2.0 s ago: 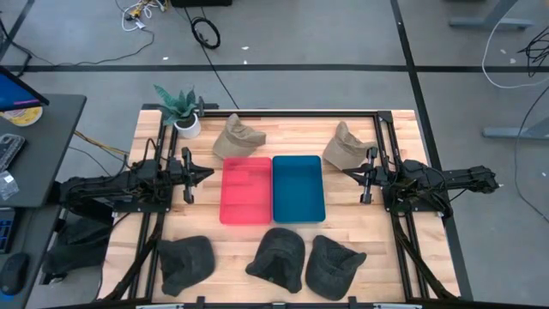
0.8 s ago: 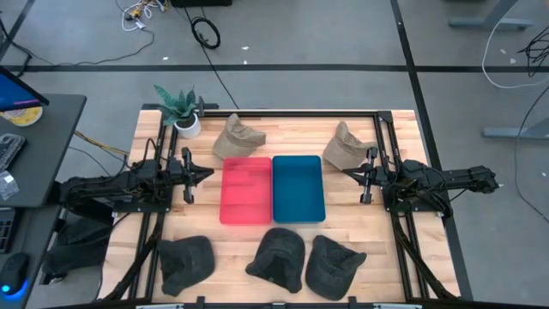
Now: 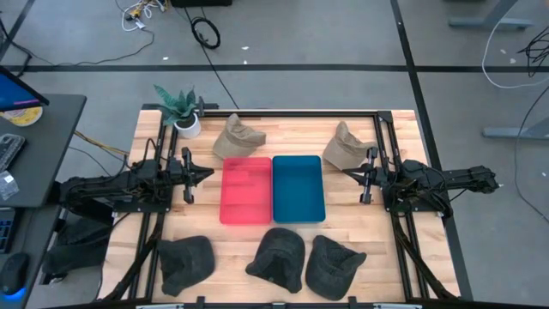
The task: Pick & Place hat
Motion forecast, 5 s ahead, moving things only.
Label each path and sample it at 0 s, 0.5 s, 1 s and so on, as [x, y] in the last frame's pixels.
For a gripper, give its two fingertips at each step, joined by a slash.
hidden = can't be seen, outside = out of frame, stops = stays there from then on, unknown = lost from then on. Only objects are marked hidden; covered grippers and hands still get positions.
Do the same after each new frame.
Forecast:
robot's right gripper: [342, 172]/[342, 171] [342, 171]/[342, 170] [373, 169]/[373, 168] [396, 141]/[396, 140] [417, 120]/[416, 119] [417, 119]/[417, 118] [408, 124]/[408, 123] [403, 133]/[402, 132] [376, 144]/[376, 143] [360, 161]/[360, 160] [342, 173]/[342, 173]

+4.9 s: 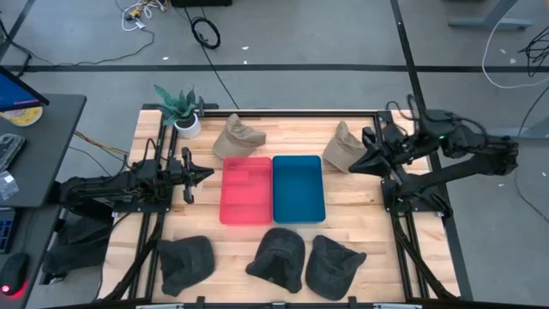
robot's right gripper: [348, 171]/[347, 171] [324, 181]/[323, 180] [322, 200]/[322, 200] [335, 226]/[335, 226] [350, 238]/[349, 237] [375, 277]/[373, 276] [378, 298]/[377, 297] [377, 307]/[375, 307] [356, 283]/[355, 281] [339, 249]/[339, 248] [327, 251]/[327, 250]

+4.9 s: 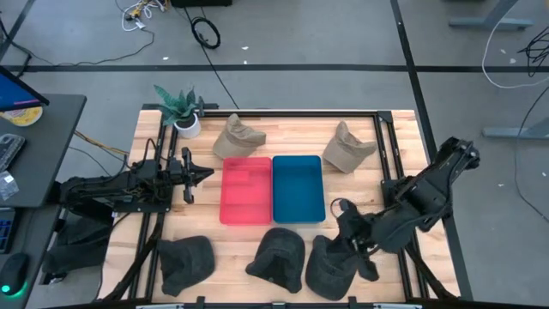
black baseball cap: [333, 267] [333, 267] [333, 267] [333, 267] [333, 267] [333, 267] [333, 267] [332, 266] [326, 255] [313, 228] [298, 194]
robot's right gripper: [328, 251]/[328, 250] [320, 242]/[320, 241] [324, 247]/[324, 246] [333, 263]/[333, 262] [331, 267]/[331, 266] [337, 262]/[338, 258] [333, 276]/[334, 262] [334, 273]/[334, 266] [338, 268]/[338, 267] [319, 231]/[319, 231] [305, 196]/[305, 196]

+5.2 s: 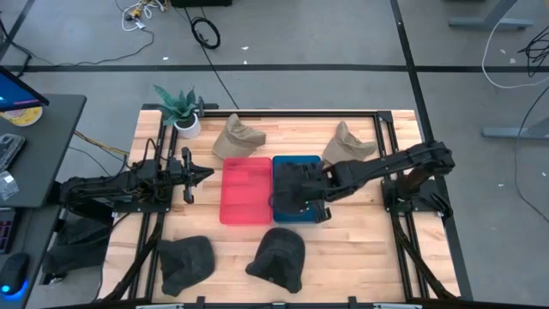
black baseball cap: [296, 187] [295, 194] [295, 199] stops
robot's right gripper: [303, 193]/[303, 193] [301, 198]/[301, 198] [301, 204]/[301, 203] [298, 205]/[298, 204] [298, 207]/[296, 201] [294, 207]/[293, 198] [294, 231]/[295, 222] [291, 261]/[291, 251] [283, 265]/[283, 254] [283, 261]/[283, 251] [282, 264]/[281, 255]

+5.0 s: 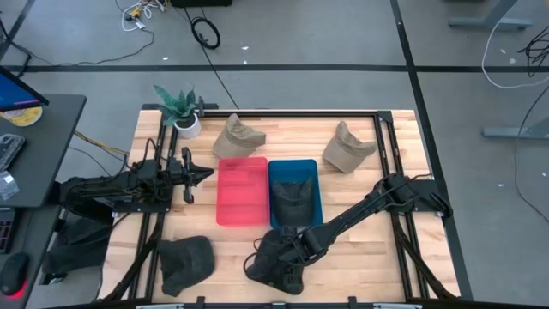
black baseball cap: [278, 262] [281, 256] [281, 253] [281, 251] [281, 222] [284, 205] [287, 192] [291, 179] [293, 179] stops
teal tray: [294, 194] [296, 189] [296, 188] [296, 187] [296, 187] [296, 187] [296, 187] [296, 187] [297, 187] stops
robot's right gripper: [282, 264]/[281, 255] [285, 253]/[285, 248] [288, 249]/[288, 249] [283, 255]/[283, 255] [283, 220]/[283, 220] [295, 180]/[295, 180] [300, 175]/[300, 175] [297, 177]/[297, 177] [301, 178]/[301, 178] stops

